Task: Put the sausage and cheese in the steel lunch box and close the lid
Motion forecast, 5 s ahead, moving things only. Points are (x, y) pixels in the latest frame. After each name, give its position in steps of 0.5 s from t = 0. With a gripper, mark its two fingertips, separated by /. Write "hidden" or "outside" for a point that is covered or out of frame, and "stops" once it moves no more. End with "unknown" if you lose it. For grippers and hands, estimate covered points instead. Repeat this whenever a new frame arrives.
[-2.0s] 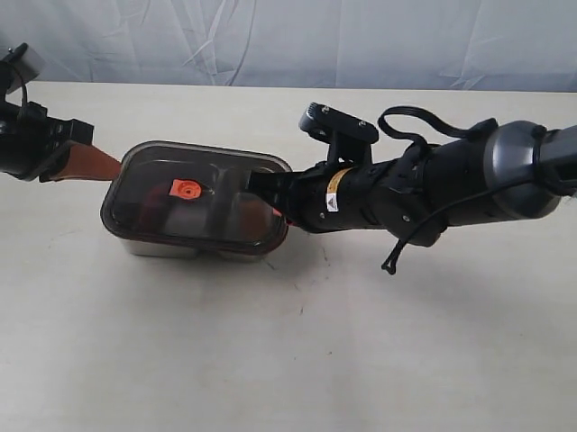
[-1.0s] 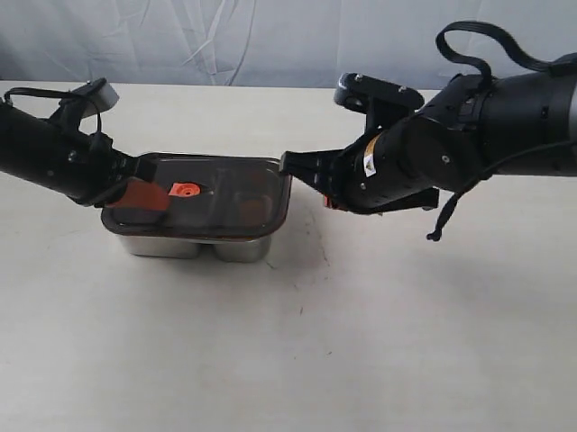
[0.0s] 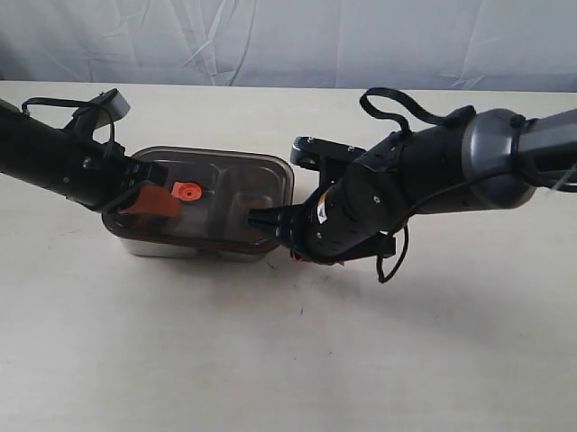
dark translucent lid with orange valve: (198, 198) (190, 194) (183, 191) (180, 188) stops
steel lunch box: (196, 210) (190, 206) (186, 204) (182, 202) (178, 201) stops
robot's left gripper: (177, 213)/(177, 212) (177, 212)/(178, 212) (178, 209)/(178, 209) (172, 197)/(173, 197) (110, 147)/(110, 147) (112, 155)/(112, 155) (114, 179)/(114, 179) (105, 180)/(105, 180) (99, 196)/(99, 196) (106, 186)/(106, 186) (74, 116)/(74, 116)
robot's right gripper: (297, 254)/(297, 254) (282, 236)/(282, 236) (275, 221)/(275, 221) (267, 206)/(267, 206) (269, 207)/(269, 207) (286, 168)/(286, 168) (266, 151)/(266, 151) (253, 177)/(253, 177) (249, 186)/(249, 186) (248, 181)/(248, 181) (263, 106)/(263, 106)

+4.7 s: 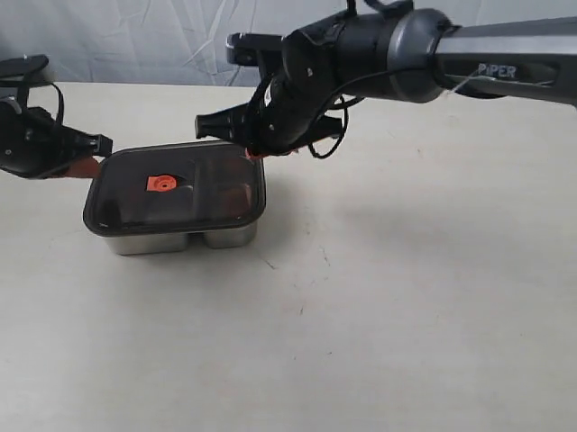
robot's left gripper: (97, 170)/(98, 170) (63, 94)/(64, 94) (30, 108)/(30, 108) outside outside outside outside stops
robot's right gripper: (251, 150)/(251, 150) (265, 112)/(265, 112) (284, 117)/(284, 117) (342, 123)/(342, 123) (276, 121)/(276, 121) (274, 105)/(274, 105) (309, 57)/(309, 57) (335, 8)/(335, 8) outside outside outside

